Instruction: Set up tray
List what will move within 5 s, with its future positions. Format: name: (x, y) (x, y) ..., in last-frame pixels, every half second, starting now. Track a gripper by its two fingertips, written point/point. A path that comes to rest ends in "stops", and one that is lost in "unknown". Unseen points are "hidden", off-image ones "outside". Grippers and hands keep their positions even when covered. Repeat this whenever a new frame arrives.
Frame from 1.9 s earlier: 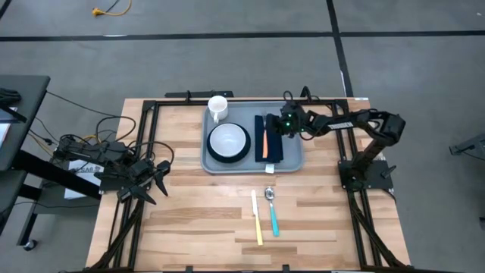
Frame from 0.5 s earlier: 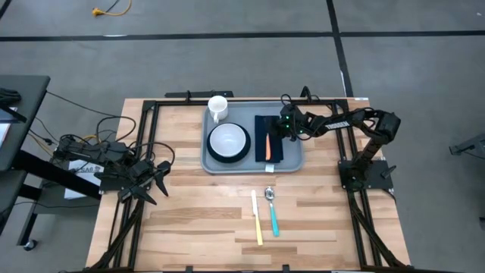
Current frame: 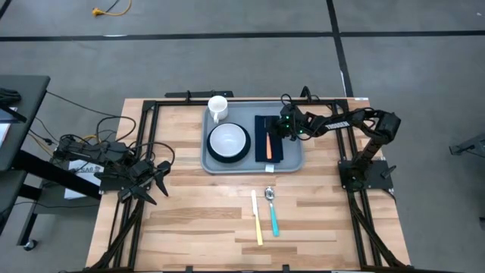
robot's right gripper: (266, 131)/(268, 132) (266, 129)/(268, 130) (263, 139)/(266, 139) (266, 189)/(268, 188) (271, 206)/(274, 205) (267, 206)/(271, 205) (262, 201)/(265, 200) (265, 201)/(271, 199) (267, 199)/(275, 197) (267, 208)/(274, 205) (267, 208)/(274, 206)

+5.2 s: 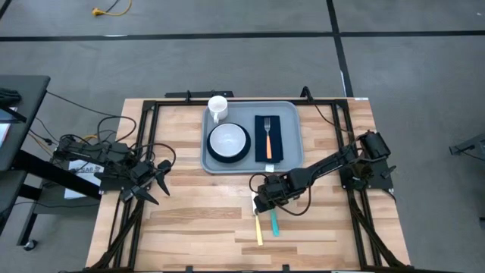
teal-handled spoon: (272, 211) (268, 204) (264, 198) (261, 173) (259, 147) (259, 138) stops
robot's right gripper: (270, 207)/(274, 206) (272, 207)/(272, 207) (261, 200)/(261, 200) (255, 168)/(255, 168) (259, 137)/(259, 137) (256, 133)/(256, 133) (258, 135)/(258, 135) (258, 134)/(258, 134) (257, 134)/(259, 135) (257, 133)/(260, 134) (261, 129)/(264, 130)

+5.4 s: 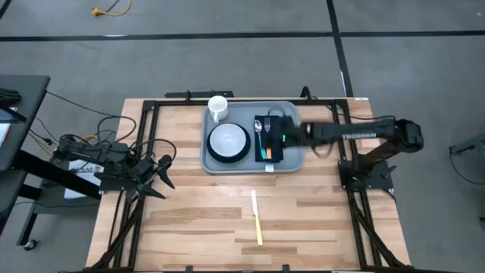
robot's right gripper: (267, 139)/(270, 139) (244, 179)/(247, 177) (227, 201)/(229, 198) (211, 207)/(213, 205) (236, 212)/(240, 210) (246, 224)/(255, 220) (251, 223)/(260, 219) (252, 216)/(261, 212) stops

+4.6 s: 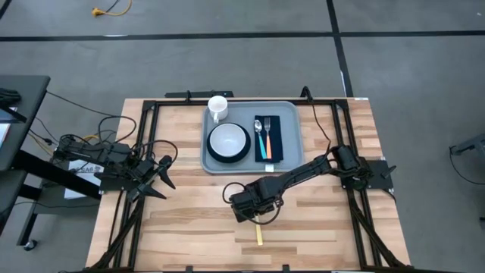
yellow-handled knife: (257, 218) (257, 218) (257, 218) (257, 218) (257, 218) (258, 217) (259, 217) (259, 219) (260, 219) (267, 211) (271, 178)
robot's right gripper: (252, 216)/(261, 212) (252, 215)/(261, 212) (251, 218)/(260, 214) (252, 221)/(261, 218) (254, 222)/(262, 218) (258, 220)/(260, 219) (259, 220)/(260, 219) (257, 220)/(258, 219) (258, 220)/(258, 220) (265, 215)/(265, 214) (274, 183)/(275, 182)

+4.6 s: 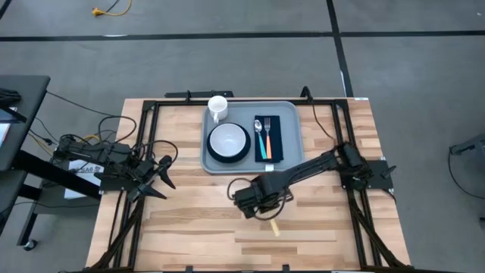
yellow-handled knife: (268, 209) (272, 170) (277, 141) (279, 135) (277, 138) (276, 139) stops
robot's right gripper: (266, 210)/(266, 210) (273, 174)/(274, 174) (277, 140)/(278, 139) (274, 133)/(275, 133) (276, 139)/(277, 139) (274, 142)/(275, 142) stops

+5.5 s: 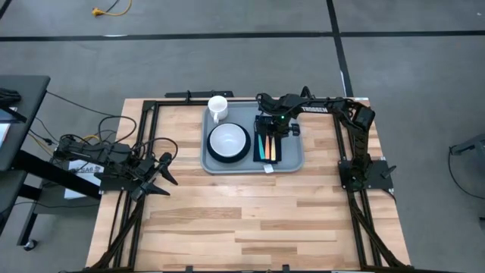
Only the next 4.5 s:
robot's left gripper: (178, 185)/(170, 194) (181, 171)/(176, 181) (184, 167)/(181, 177) stops
robot's right gripper: (271, 139)/(275, 139) (274, 135)/(280, 135) (275, 142)/(280, 140) (271, 151)/(272, 144) (303, 173)/(300, 165) (313, 174)/(310, 167) (306, 179)/(304, 173) stops

